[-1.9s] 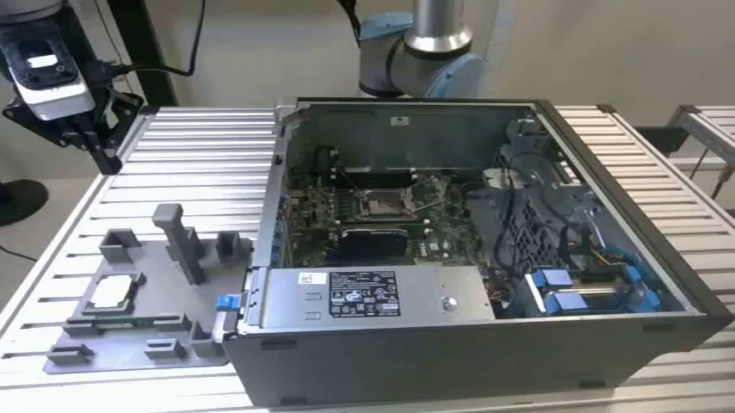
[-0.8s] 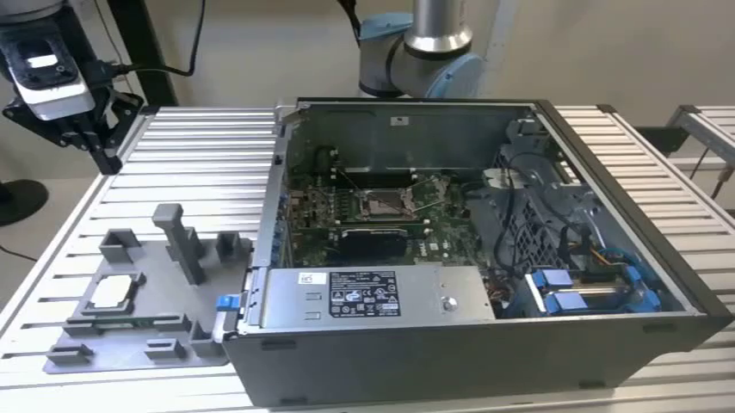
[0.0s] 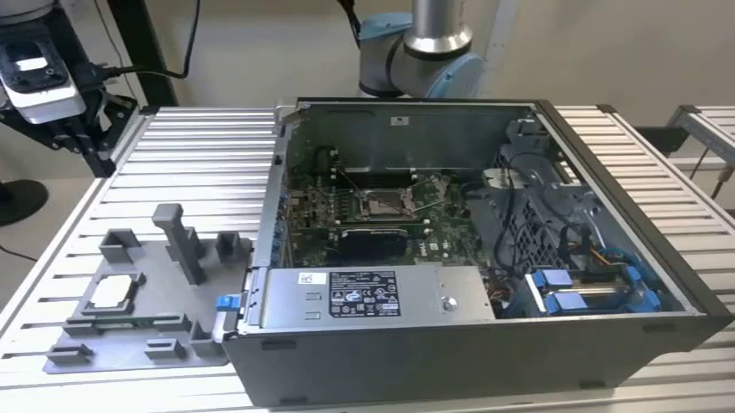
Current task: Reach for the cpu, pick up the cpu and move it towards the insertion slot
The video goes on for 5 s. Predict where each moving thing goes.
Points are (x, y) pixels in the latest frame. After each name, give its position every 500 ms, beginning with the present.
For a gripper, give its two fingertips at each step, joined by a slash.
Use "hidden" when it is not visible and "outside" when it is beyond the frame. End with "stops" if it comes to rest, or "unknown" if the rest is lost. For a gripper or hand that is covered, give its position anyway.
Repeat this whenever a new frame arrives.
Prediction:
gripper: (105, 171)/(105, 171) (95, 177)/(95, 177) (84, 184)/(84, 184) (77, 190)/(77, 190) (71, 193)/(71, 193) (70, 194)/(70, 194) (70, 194)/(70, 194) (70, 194)/(70, 194) (108, 185)/(20, 186) stops

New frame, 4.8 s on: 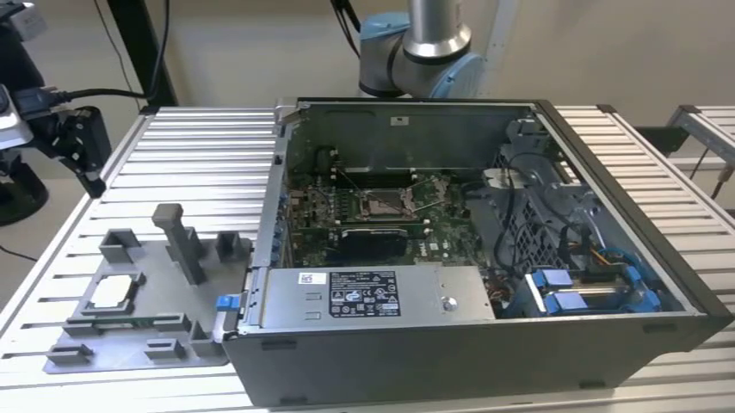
gripper: (108, 186)/(20, 187) (109, 187)/(21, 188) (109, 187)/(21, 188) (110, 188)/(22, 190) (110, 189)/(23, 190) (110, 190)/(24, 191) (111, 192)/(25, 193) (112, 194)/(26, 195) stops

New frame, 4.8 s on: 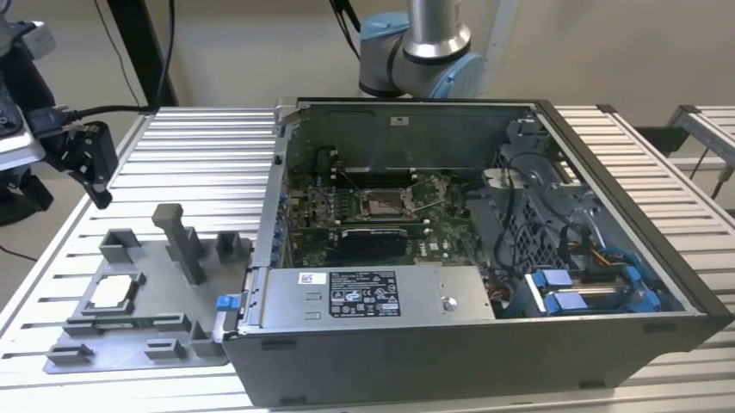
gripper: (114, 197)/(29, 198) (115, 198)/(30, 200) (116, 200)/(32, 202) (118, 204)/(34, 205) (119, 207)/(37, 209) (120, 210)/(38, 212) (119, 214)/(37, 216) (117, 218)/(36, 220) stops

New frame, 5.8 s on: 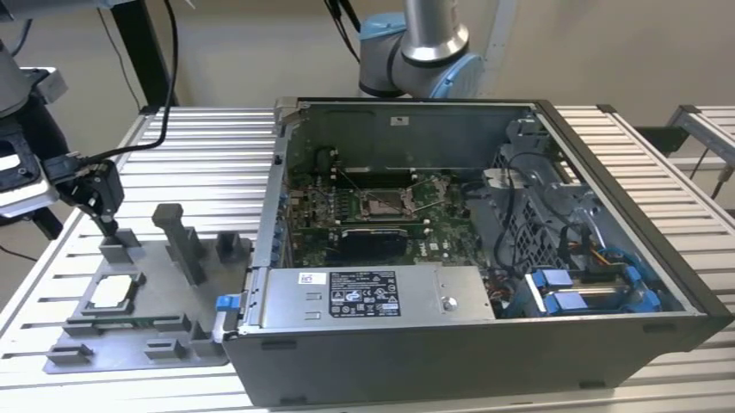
gripper: (118, 225)/(38, 227) (118, 225)/(39, 227) (119, 226)/(40, 228) (120, 229)/(42, 231) (122, 231)/(44, 233) (123, 234)/(46, 237) (125, 238)/(48, 241) (126, 243)/(51, 245) (128, 248)/(53, 251) (129, 253)/(54, 256) (129, 259)/(55, 262)

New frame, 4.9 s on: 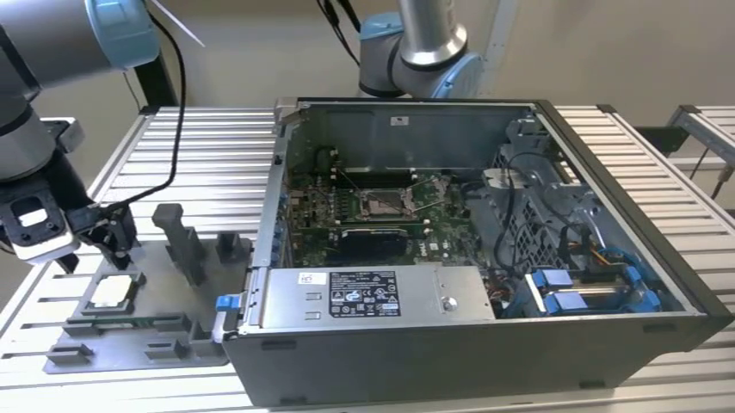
gripper: (129, 258)/(55, 261) (130, 263)/(57, 266) (132, 267)/(59, 270) (134, 271)/(62, 274) (135, 273)/(64, 276) (137, 276)/(66, 279) (136, 278)/(66, 282) (137, 280)/(67, 284) stops

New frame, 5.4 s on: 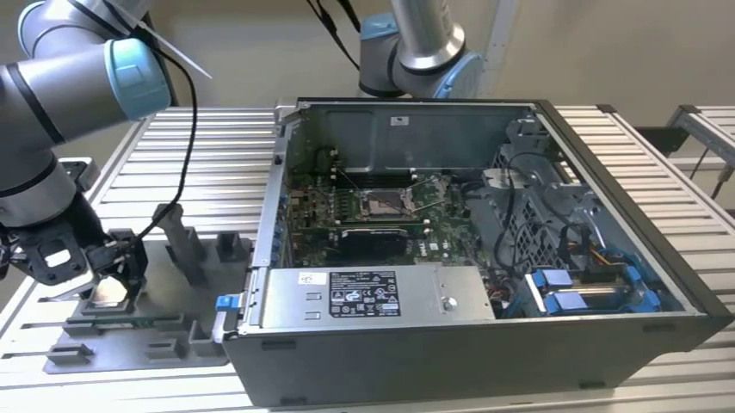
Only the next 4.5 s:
gripper: (139, 284)/(70, 287) (139, 284)/(70, 287) (109, 290)/(109, 290) (109, 290)/(109, 290) (109, 290)/(109, 290) (109, 290)/(109, 290) (109, 290)/(109, 290) (108, 289)/(108, 289) (106, 286)/(106, 286) (103, 283)/(103, 283)

